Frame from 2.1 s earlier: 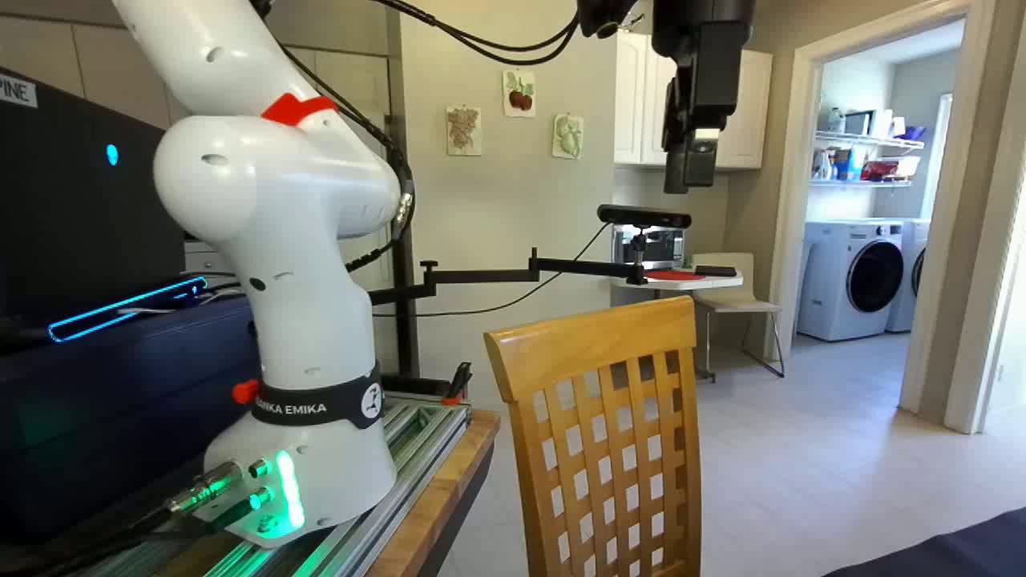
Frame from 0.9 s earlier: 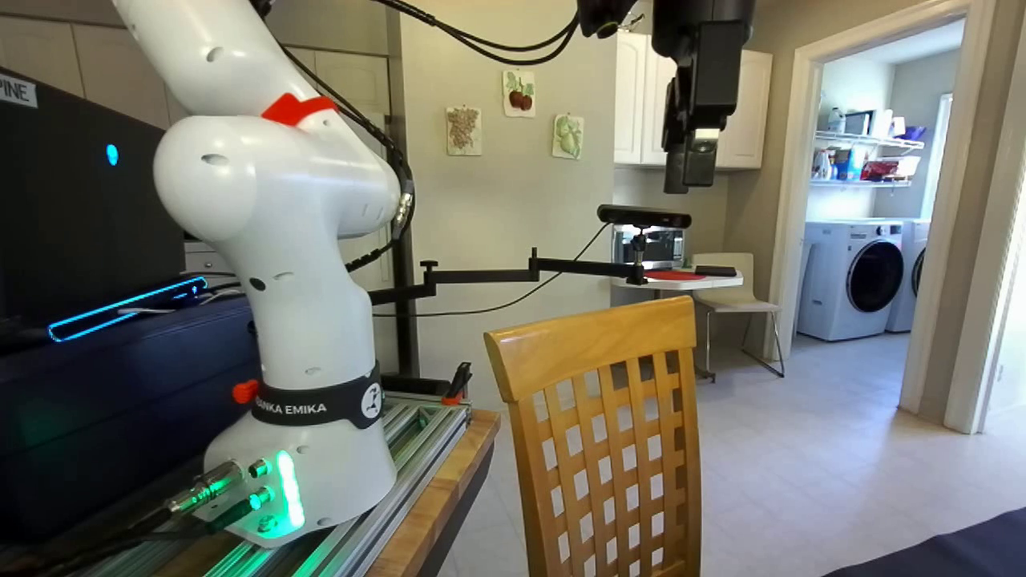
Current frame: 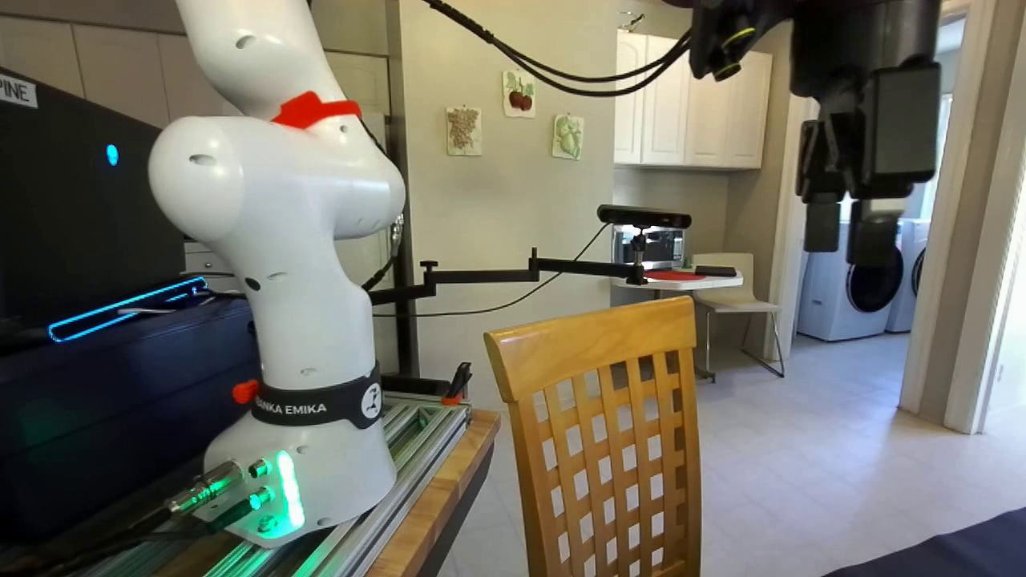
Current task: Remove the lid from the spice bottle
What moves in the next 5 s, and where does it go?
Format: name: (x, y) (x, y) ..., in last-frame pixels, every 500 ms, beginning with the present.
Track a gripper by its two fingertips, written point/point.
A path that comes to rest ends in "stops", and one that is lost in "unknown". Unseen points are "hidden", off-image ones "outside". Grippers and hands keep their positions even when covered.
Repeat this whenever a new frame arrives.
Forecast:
gripper: (870, 265)/(822, 255) (1021, 372)/(953, 327) outside/(972, 378) (1019, 468)/(961, 399) outside outside outside outside outside outside outside

